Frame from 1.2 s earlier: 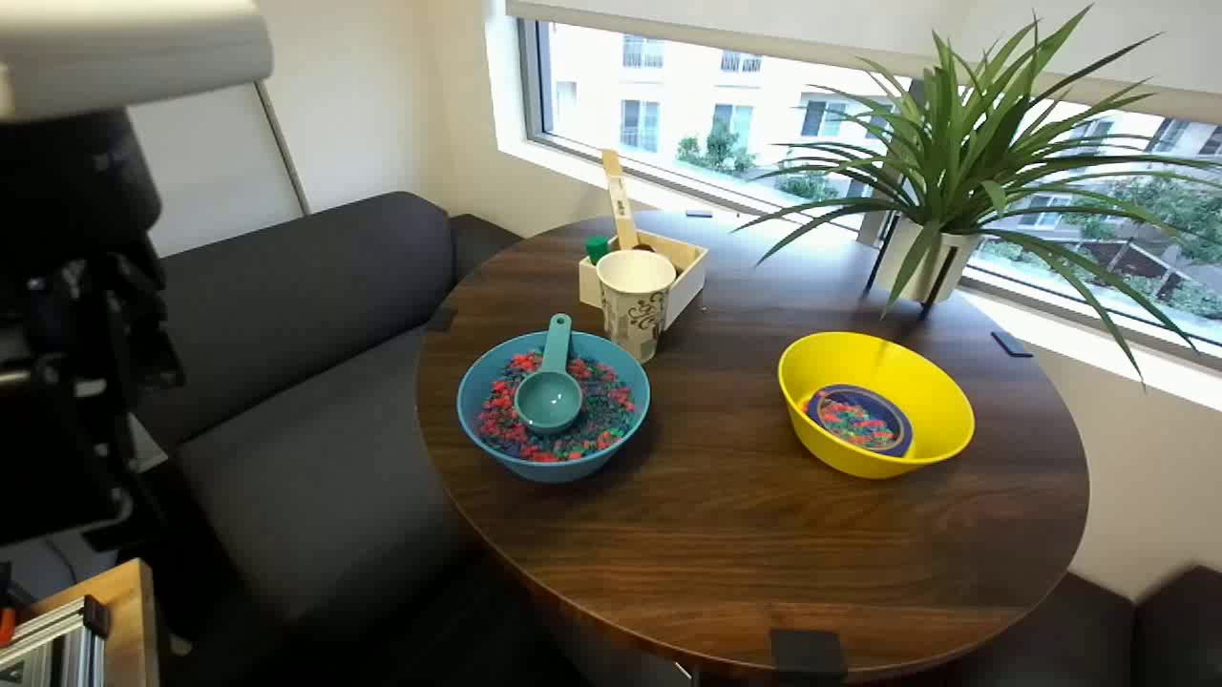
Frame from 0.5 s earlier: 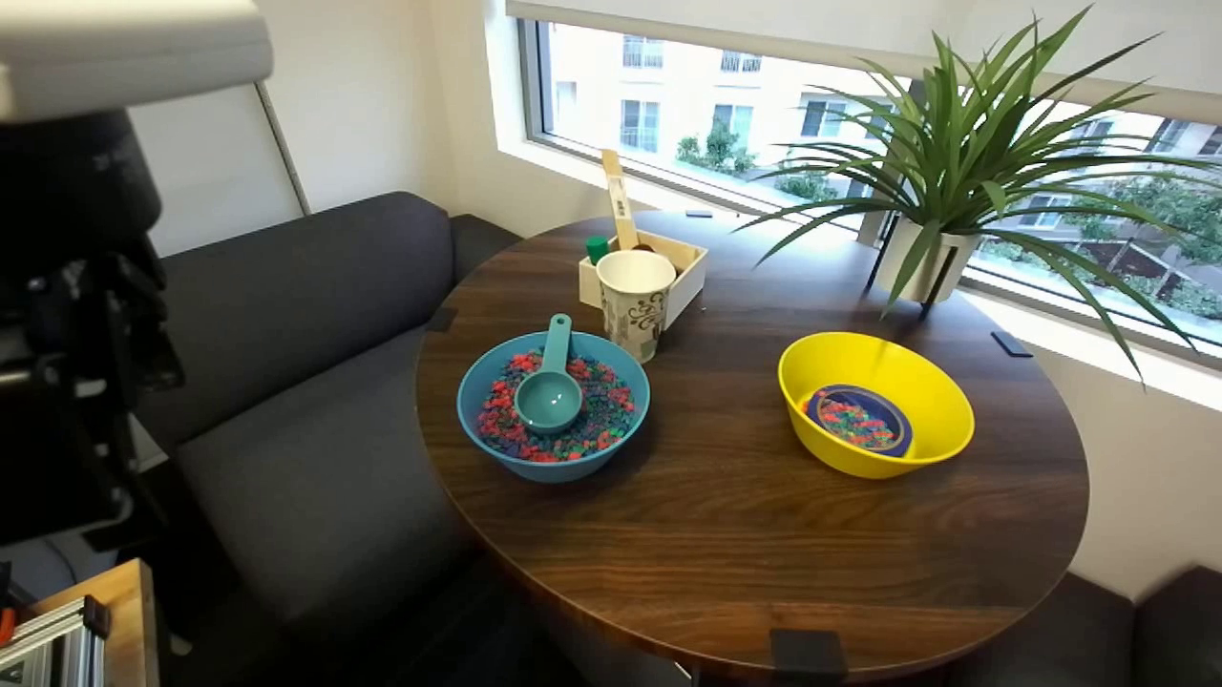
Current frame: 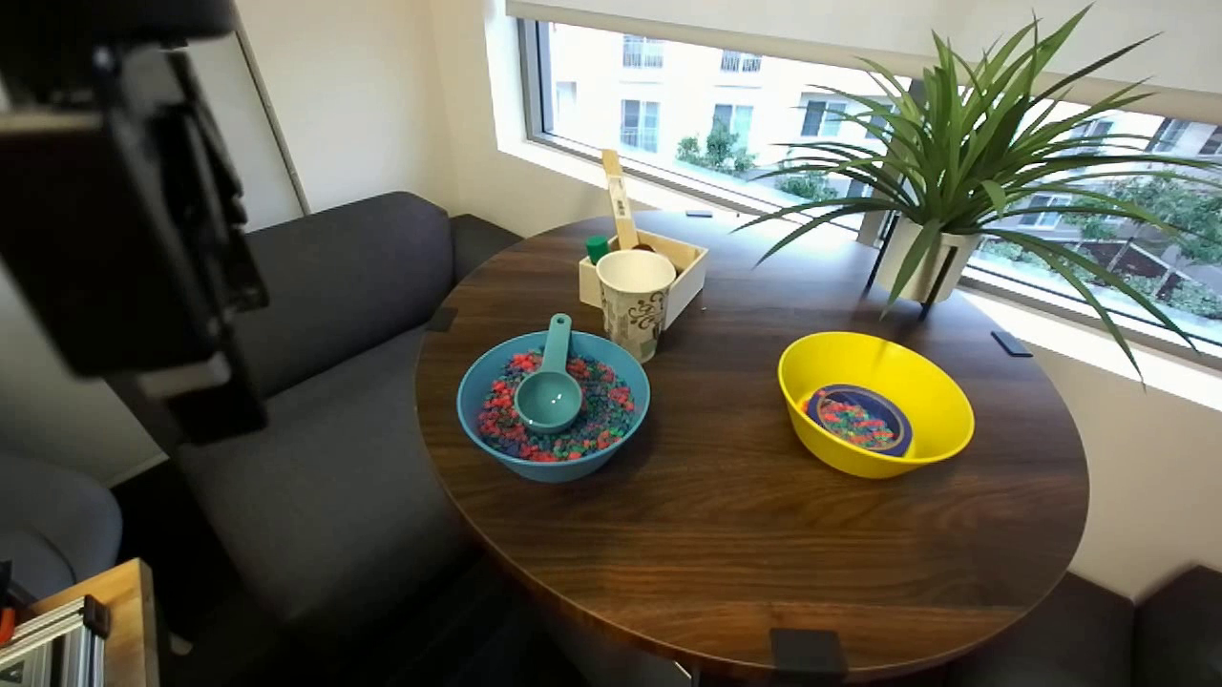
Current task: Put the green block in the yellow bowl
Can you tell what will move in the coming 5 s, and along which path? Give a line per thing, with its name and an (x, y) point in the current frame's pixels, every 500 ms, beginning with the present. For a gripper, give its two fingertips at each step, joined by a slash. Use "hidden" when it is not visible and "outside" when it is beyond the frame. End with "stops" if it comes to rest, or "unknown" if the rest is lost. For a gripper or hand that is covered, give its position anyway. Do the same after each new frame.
gripper: (239, 436)/(248, 320) (572, 208)/(472, 186) (602, 193)/(500, 177) (682, 151)/(584, 149) (678, 170)/(592, 169) (680, 159)/(596, 159) (618, 194)/(550, 186) (622, 239)/(560, 225) (623, 255)/(579, 245) (629, 249)/(581, 240) (622, 255)/(590, 249)

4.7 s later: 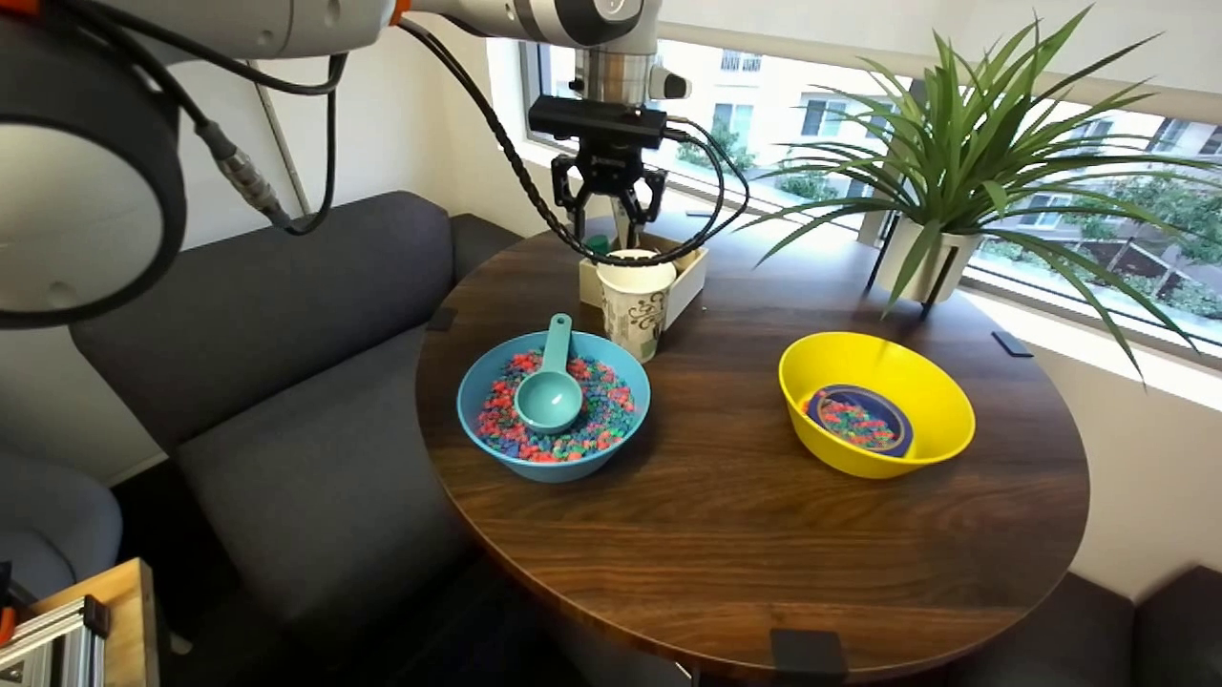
green block: (600, 258) (605, 258) (607, 205) (616, 122) (648, 123) (704, 136) (804, 186) (906, 273) (885, 298) (867, 337) (848, 359)
gripper: (631, 248)/(582, 240) (617, 256)/(594, 252) (623, 198)/(599, 197) (623, 104)/(598, 105) (628, 118)/(605, 117) (732, 96)/(698, 96) (790, 166)/(750, 154) (917, 274)/(870, 255) (922, 312)/(880, 295) (876, 347)/(844, 328) (858, 385)/(830, 364)

